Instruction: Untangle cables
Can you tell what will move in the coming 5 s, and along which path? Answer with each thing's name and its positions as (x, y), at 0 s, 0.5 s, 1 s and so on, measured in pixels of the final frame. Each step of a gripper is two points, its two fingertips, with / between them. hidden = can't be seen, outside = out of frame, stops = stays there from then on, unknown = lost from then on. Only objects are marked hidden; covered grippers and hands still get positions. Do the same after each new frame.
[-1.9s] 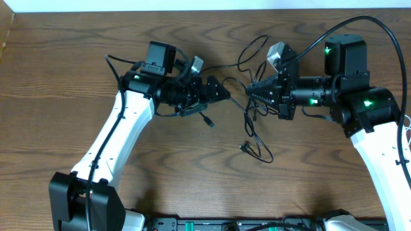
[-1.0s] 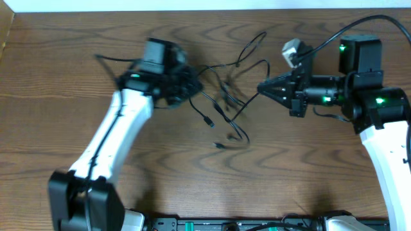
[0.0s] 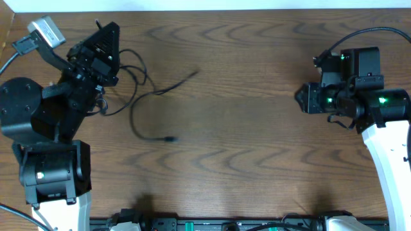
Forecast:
long black cable: (131, 83) (158, 93) (166, 94) (163, 98) (152, 101) (164, 98) (177, 84) (192, 77) (209, 74) (207, 97) (208, 108)
short black cable: (149, 101) (149, 103) (152, 103) (152, 105) (144, 110) (153, 105) (196, 87) (233, 78) (266, 74) (287, 71) (282, 70)
robot's left gripper: (115, 26)/(116, 26) (142, 30)/(143, 30) (153, 37)/(153, 37) (156, 42)/(156, 42) (158, 45)/(158, 45) (152, 47)/(153, 47) (121, 74)/(122, 74) (96, 92)/(97, 91) (89, 103)/(90, 102) (64, 115)/(64, 113) (80, 105)/(80, 104)
robot's right gripper: (294, 94)/(309, 94) (259, 93)/(273, 90) (202, 94)/(214, 87) (177, 104)/(189, 96) (161, 96)/(180, 81) (181, 90)/(181, 90) (224, 69)/(224, 69) (260, 49)/(260, 49) (321, 39)/(321, 39) (342, 39)/(342, 39) (319, 43)/(319, 43)

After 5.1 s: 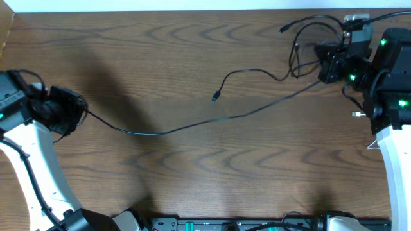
long black cable: (209, 109) (208, 124) (207, 139) (207, 139) (207, 139) (207, 137) (207, 135) (211, 126) (215, 123) stops
short black cable: (279, 69) (272, 85) (265, 100) (265, 100) (263, 100) (255, 93) (247, 83) (263, 46) (286, 48) (317, 58) (349, 68)
robot's left gripper: (84, 104)/(85, 103) (91, 102)/(91, 101) (92, 106)/(93, 105) (105, 104)/(105, 103) (108, 102)/(108, 101) (108, 102)/(109, 101) (115, 101)/(115, 100) (130, 100)/(131, 99) (134, 102)/(135, 101) stops
robot's right gripper: (315, 49)/(316, 48) (298, 62)/(322, 58) (295, 91)/(314, 91) (285, 109)/(314, 117) (290, 102)/(305, 118) (297, 103)/(300, 107) (274, 58)/(274, 58) (289, 27)/(289, 27) (316, 4)/(316, 4) (326, 7)/(326, 7) (389, 21)/(389, 21)

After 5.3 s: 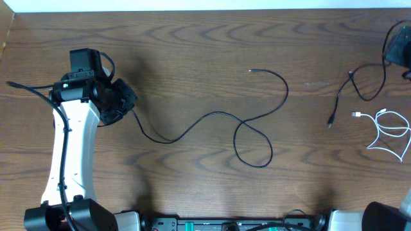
long black cable: (215, 123) (215, 123) (215, 123) (212, 124) (210, 124) (209, 124) (209, 124) (209, 124) (209, 124) (207, 125) (205, 126)
short black cable: (367, 74) (350, 114) (345, 135) stops
robot's left gripper: (131, 104)/(132, 103) (131, 104)/(132, 103) (136, 105)/(137, 104) (185, 114)/(186, 114) (229, 144)/(230, 144) (218, 137)/(244, 142) (171, 123)/(201, 119) (138, 108)/(165, 97) (141, 109)/(164, 102) (145, 111)/(163, 106) (154, 114)/(162, 111)
robot's right gripper: (398, 47)/(398, 47) (370, 63)/(402, 78) (330, 79)/(355, 89) (268, 104)/(290, 107) (258, 114)/(277, 120) (257, 113)/(277, 119) (257, 114)/(277, 120) (257, 114)/(277, 120) (257, 115)/(277, 121) (252, 124)/(272, 129) (238, 137)/(260, 141)

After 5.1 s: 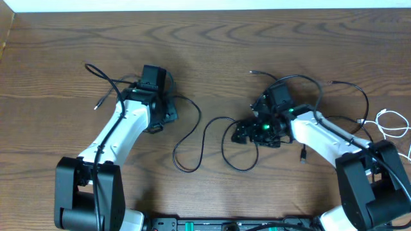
long black cable: (204, 126) (211, 128) (210, 128) (211, 128) (213, 131) (214, 133) (214, 134) (219, 136) (225, 140) stops
robot's left gripper: (162, 118)/(168, 116) (195, 125)/(200, 123) (226, 113)/(228, 111) (238, 110)/(240, 108) (229, 121)/(252, 113) (179, 123)/(198, 117) (156, 123)/(176, 118) (179, 129)/(196, 127) (201, 138)/(215, 136) (185, 110)/(208, 110) (158, 107)/(185, 102)
robot's right gripper: (234, 139)/(256, 142) (218, 132)/(239, 137) (212, 136)/(227, 135) (231, 129)/(251, 126) (242, 125)/(263, 124) (236, 127)/(258, 124) (212, 137)/(237, 128) (208, 135)/(235, 129) (221, 127)/(249, 128) (221, 127)/(246, 127) (216, 126)/(236, 125)

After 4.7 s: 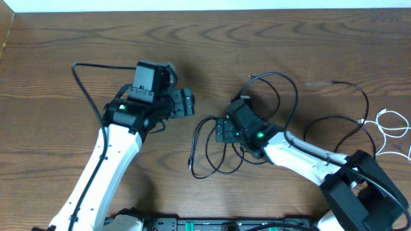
long black cable: (226, 140) (230, 138) (237, 138) (237, 139) (237, 139) (234, 140) (234, 130) (289, 96) (344, 95) (345, 110) (344, 112)
robot's left gripper: (166, 103)/(193, 99) (157, 110)/(184, 105) (157, 111)/(184, 105) (156, 112)/(183, 106) stops
robot's right gripper: (216, 126)/(241, 125) (230, 126)/(232, 126) (229, 136)/(244, 133) (228, 141)/(244, 136) (223, 137)/(245, 130) (234, 135)/(234, 135) (229, 123)/(229, 123) (302, 69)/(302, 69) (363, 68)/(363, 68) (339, 77)/(378, 75) (330, 83)/(371, 82)

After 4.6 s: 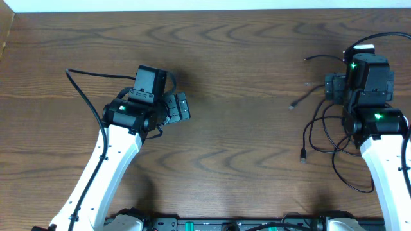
robot's left gripper: (154, 113)/(185, 106) (154, 113)/(185, 106) (154, 113)/(185, 106) (154, 113)/(185, 106) (154, 113)/(185, 106) (154, 114)/(185, 107) (154, 114)/(185, 107) (154, 114)/(185, 107) (154, 114)/(185, 107) (153, 114)/(184, 107) (139, 109)/(172, 101)
robot's right gripper: (337, 77)/(379, 76) (330, 84)/(370, 82) (330, 84)/(370, 82) (345, 91)/(392, 92) (386, 134)/outside (375, 124)/outside (337, 118)/(373, 125) (316, 127)/(351, 130) stops

